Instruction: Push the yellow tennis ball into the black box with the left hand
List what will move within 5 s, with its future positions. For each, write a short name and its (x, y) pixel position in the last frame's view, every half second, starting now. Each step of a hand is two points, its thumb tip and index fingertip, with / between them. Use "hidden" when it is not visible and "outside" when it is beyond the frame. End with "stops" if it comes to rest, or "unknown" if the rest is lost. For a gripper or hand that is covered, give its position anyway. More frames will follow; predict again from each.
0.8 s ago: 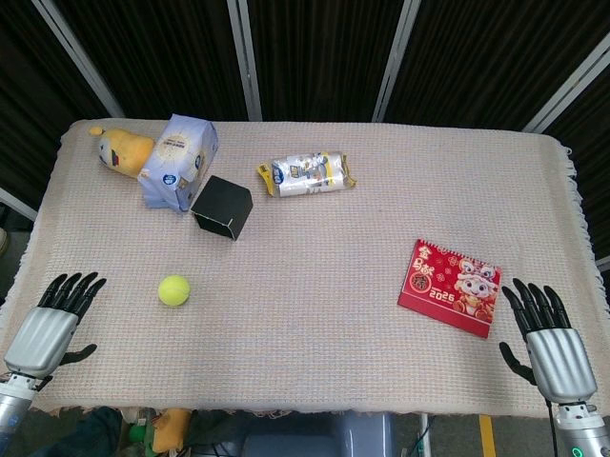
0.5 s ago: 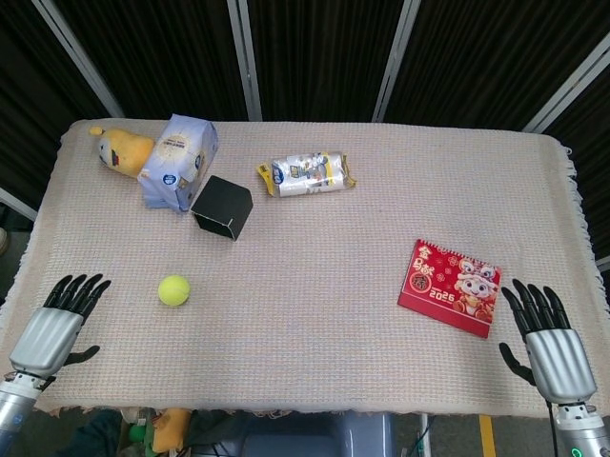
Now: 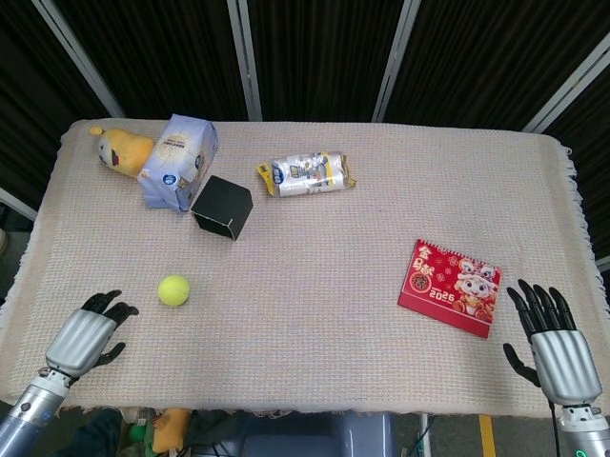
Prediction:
yellow tennis ball: (173, 290) (173, 290) (173, 290) (175, 284) (179, 275) (181, 263) (182, 253) (181, 251) (181, 251) (189, 247) (199, 242)
left robot hand: (125, 344)/(138, 312) (141, 338)/(146, 327) (152, 330)/(155, 326) (162, 321)/(169, 311) (172, 312)/(182, 298) (176, 300)/(185, 285) (178, 288)/(187, 275) (171, 285)/(181, 272) (160, 282)/(167, 273) (167, 277)/(174, 268) (179, 270)/(187, 262)

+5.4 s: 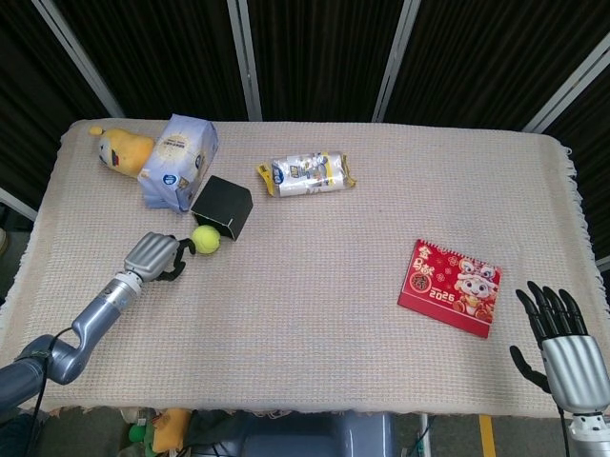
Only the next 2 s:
yellow tennis ball: (205, 239) (218, 236) (224, 229) (225, 224) (225, 222)
left robot hand: (184, 263)/(193, 253) (193, 263)/(205, 246) (193, 261)/(210, 231) (194, 261)/(213, 224) (195, 271)/(213, 229)

